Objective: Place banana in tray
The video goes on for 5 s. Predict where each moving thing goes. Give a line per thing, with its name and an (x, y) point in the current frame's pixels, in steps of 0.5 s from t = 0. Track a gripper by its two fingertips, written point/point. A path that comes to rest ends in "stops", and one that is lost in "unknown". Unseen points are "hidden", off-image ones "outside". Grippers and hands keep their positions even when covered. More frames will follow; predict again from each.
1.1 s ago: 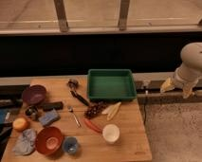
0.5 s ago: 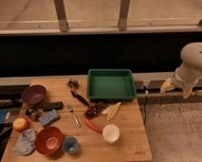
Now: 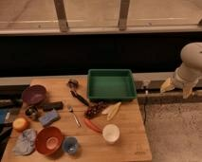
robot's right gripper: (161, 92)/(183, 96) (161, 92)/(183, 96) (161, 92)/(183, 96) (156, 90)/(178, 93) (133, 85)/(152, 86) (125, 85)/(144, 85) (129, 88)/(148, 87) (116, 103)/(134, 101) (105, 113)/(122, 110) (102, 112)/(119, 109) (101, 109)/(117, 105)

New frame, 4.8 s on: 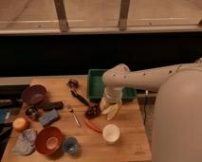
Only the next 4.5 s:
peeled banana: (112, 110) (112, 110) (113, 111) (114, 111) (114, 112) (114, 101) (114, 91) (115, 81) (115, 81) (114, 86)
robot's right gripper: (102, 110)/(118, 105) (102, 111)/(117, 106) (104, 110)/(119, 107) (111, 112)/(114, 111) (115, 110)/(116, 110) (119, 100)/(120, 100) (116, 84)/(117, 84) (115, 81)/(117, 81) (110, 81)/(122, 80) (107, 81)/(125, 80)

